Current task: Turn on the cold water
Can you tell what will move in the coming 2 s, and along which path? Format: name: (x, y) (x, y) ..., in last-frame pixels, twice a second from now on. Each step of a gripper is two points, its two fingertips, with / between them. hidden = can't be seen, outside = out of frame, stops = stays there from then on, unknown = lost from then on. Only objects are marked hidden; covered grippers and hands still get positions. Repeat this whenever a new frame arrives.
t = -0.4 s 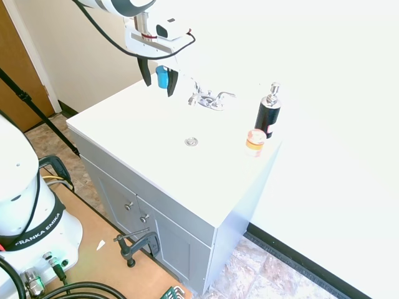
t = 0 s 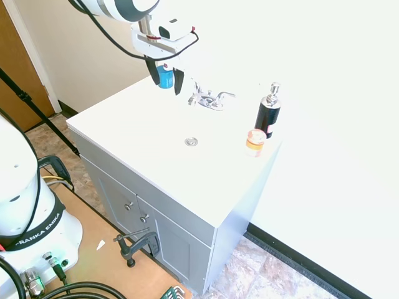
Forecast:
gripper: (179, 85)/(161, 76) (221, 82)/(206, 73) (244, 92)/(230, 85) (242, 100)/(227, 92) (225, 96)/(210, 85)

